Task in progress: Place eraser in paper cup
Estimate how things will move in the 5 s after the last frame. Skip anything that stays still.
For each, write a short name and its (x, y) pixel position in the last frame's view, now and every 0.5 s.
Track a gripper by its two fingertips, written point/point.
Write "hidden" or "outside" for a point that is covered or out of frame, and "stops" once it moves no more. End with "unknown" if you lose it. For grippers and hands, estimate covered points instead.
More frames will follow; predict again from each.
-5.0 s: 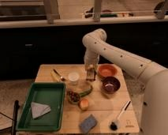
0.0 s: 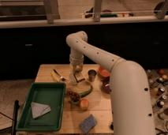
black and white eraser: (79, 76) (77, 77) (76, 77) (74, 77) stops
robot's right gripper: (77, 75)/(76, 75) (74, 75)/(73, 75) (76, 74)/(69, 76) (80, 72)/(65, 77) (81, 72)/(66, 77) (82, 71)/(67, 76) stops

